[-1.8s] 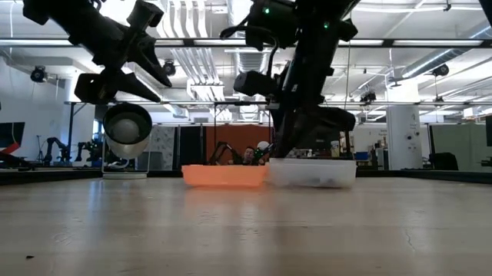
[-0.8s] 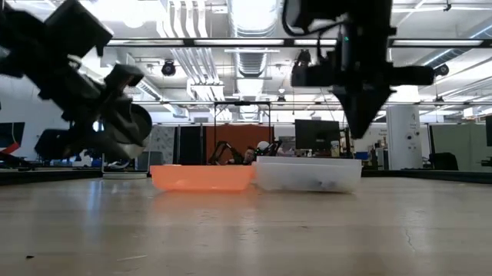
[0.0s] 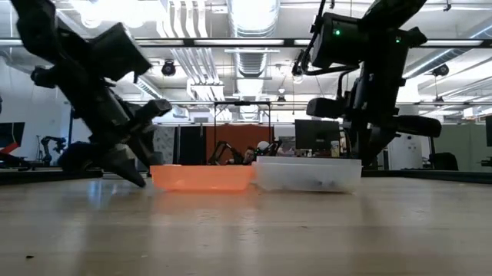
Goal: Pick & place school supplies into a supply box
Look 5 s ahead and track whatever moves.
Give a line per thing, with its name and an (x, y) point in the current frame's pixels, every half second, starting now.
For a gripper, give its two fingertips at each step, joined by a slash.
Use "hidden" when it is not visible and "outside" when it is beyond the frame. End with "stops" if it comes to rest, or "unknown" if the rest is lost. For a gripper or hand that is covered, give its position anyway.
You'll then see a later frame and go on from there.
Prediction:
clear supply box with orange lid: (257, 176) (257, 176) (271, 174) (279, 163) (276, 148) (251, 149) (242, 166) stops
robot's left gripper: (144, 192)/(157, 184) (157, 202)/(158, 202) (184, 180)/(184, 179) (204, 140)/(204, 140) (231, 106)/(232, 106) (232, 106)/(232, 106) (228, 111)/(228, 111) (244, 137)/(244, 137) (242, 150)/(242, 150) (241, 81)/(241, 80) (197, 54)/(197, 54)
robot's right gripper: (357, 172)/(358, 173) (367, 179)/(367, 179) (357, 183)/(357, 184) (367, 185)/(367, 185) (348, 182)/(348, 182) (312, 169)/(313, 169) (324, 172)/(324, 172) (304, 163)/(304, 163) (305, 176)/(305, 176) (313, 128)/(313, 128) (321, 69)/(321, 69)

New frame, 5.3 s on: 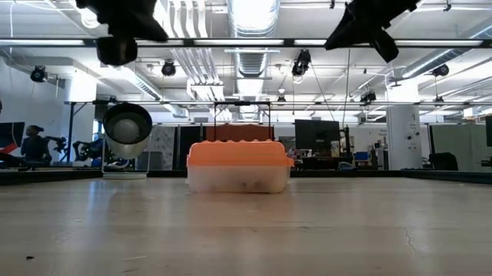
robot's left gripper: (168, 40)/(168, 40) (139, 34)/(139, 34) (112, 38)/(112, 37) (103, 34)/(103, 34) (112, 67)/(112, 66) (121, 71)/(121, 71) stops
robot's right gripper: (324, 50)/(324, 50) (320, 28)/(320, 28) (362, 26)/(361, 26) (372, 26)/(372, 26) (375, 27)/(375, 27) (395, 12)/(395, 12) (384, 58)/(384, 58) (389, 109)/(389, 109) (384, 92)/(383, 92) (387, 65)/(387, 66) (387, 65)/(387, 66)

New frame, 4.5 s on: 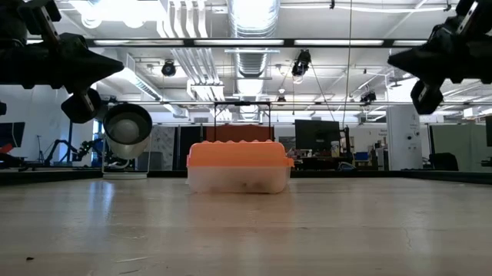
robot's right gripper: (387, 65)/(387, 66) (387, 65)/(387, 66) (386, 72)/(386, 72) stops

